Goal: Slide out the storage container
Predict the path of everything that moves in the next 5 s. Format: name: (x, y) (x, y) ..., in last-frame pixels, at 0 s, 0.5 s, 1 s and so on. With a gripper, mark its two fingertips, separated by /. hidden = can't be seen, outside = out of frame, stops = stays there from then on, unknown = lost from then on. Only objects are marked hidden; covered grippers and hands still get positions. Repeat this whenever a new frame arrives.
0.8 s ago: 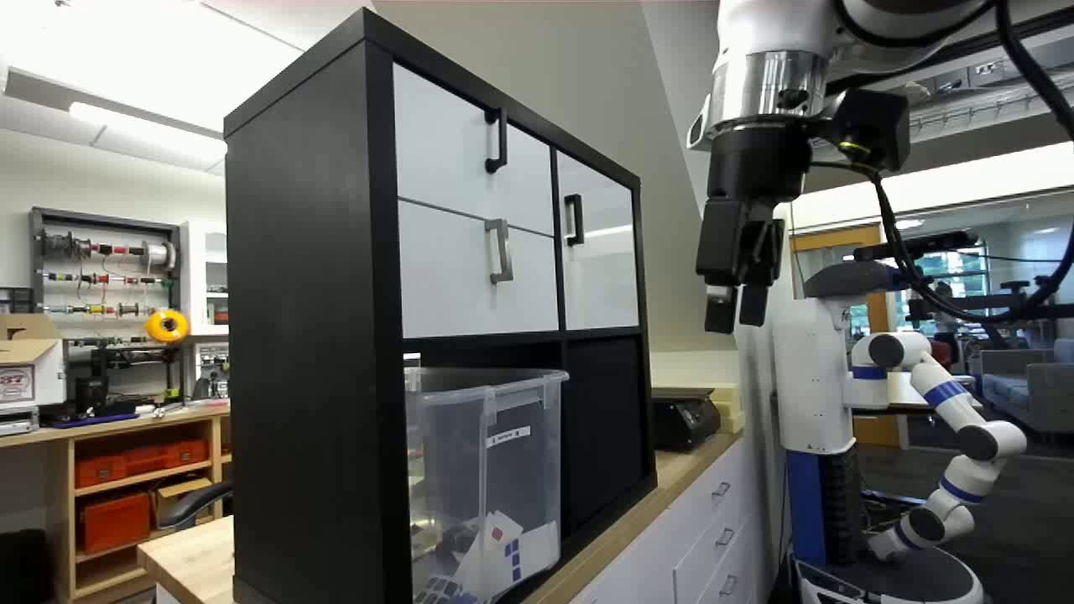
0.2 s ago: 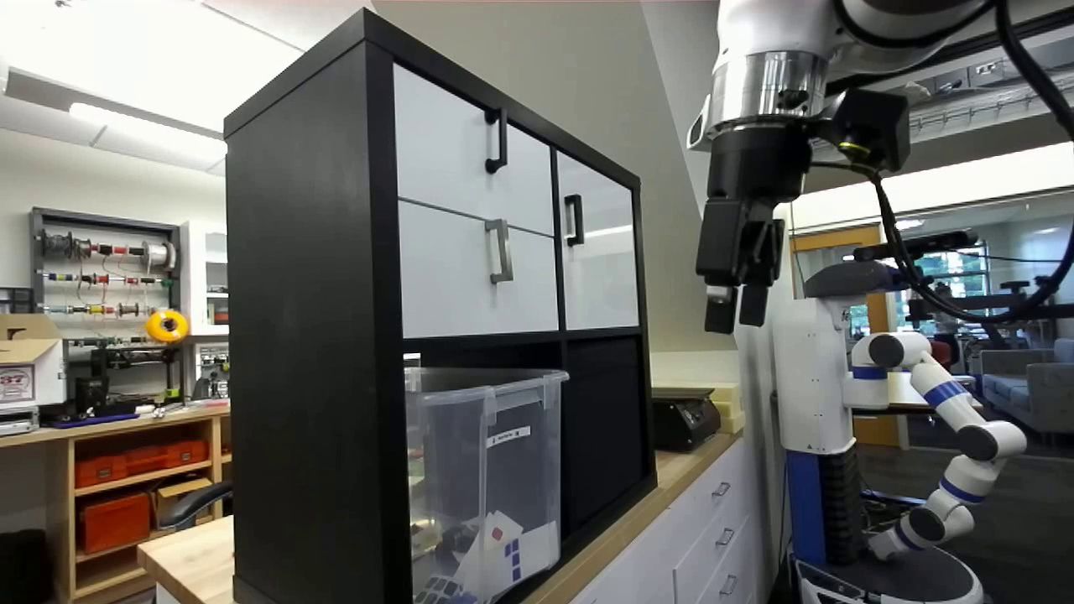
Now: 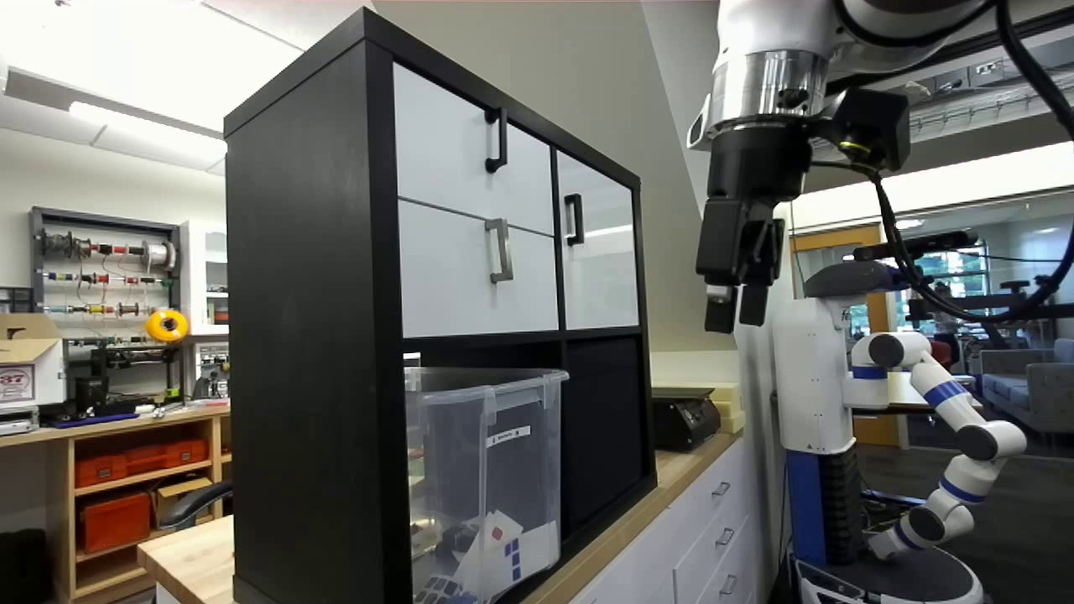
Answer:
black robot gripper: (718, 331)/(752, 324) (716, 346)/(740, 336) (676, 359)/(690, 346) (625, 355)/(632, 343) (598, 347)/(602, 337) (596, 347)/(598, 337) (586, 363)/(577, 349) (574, 373)/(567, 355) (567, 386)/(562, 361) (558, 396)/(553, 366) (547, 400)/(543, 367)

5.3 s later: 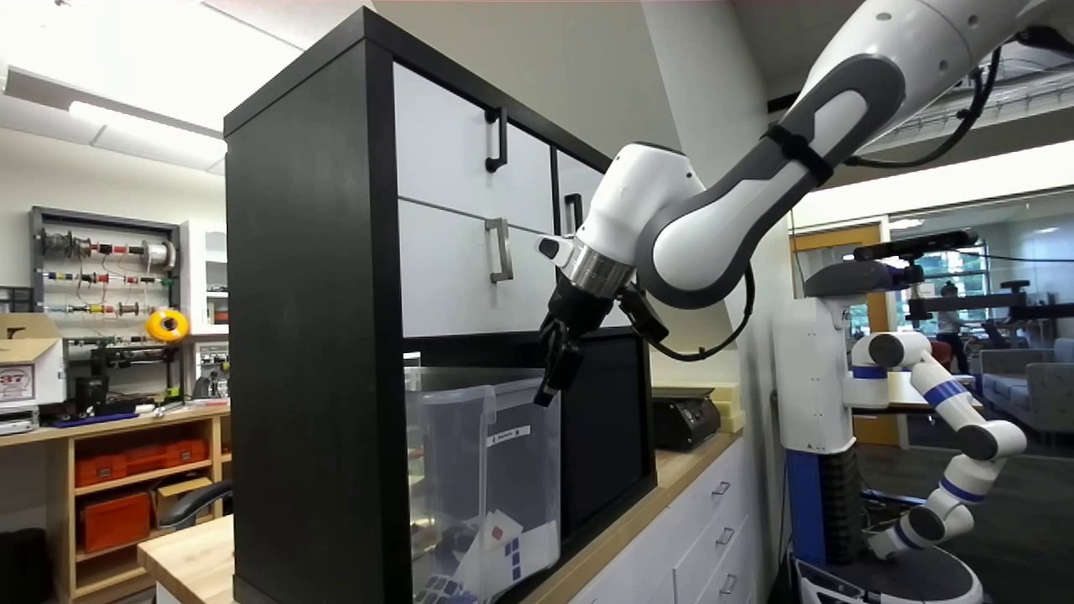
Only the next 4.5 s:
clear plastic storage container: (473, 483) (473, 483) (472, 480) (476, 481) (487, 485) (500, 488) (512, 492) stops
black robot gripper: (540, 403)/(537, 367) (532, 409)/(528, 375) (529, 408)/(525, 383) (533, 405)/(531, 394) (558, 402)/(553, 390) (588, 399)/(579, 382) (617, 395)/(605, 374) (641, 384)/(625, 363) (665, 373)/(645, 352) (681, 366)/(658, 344)

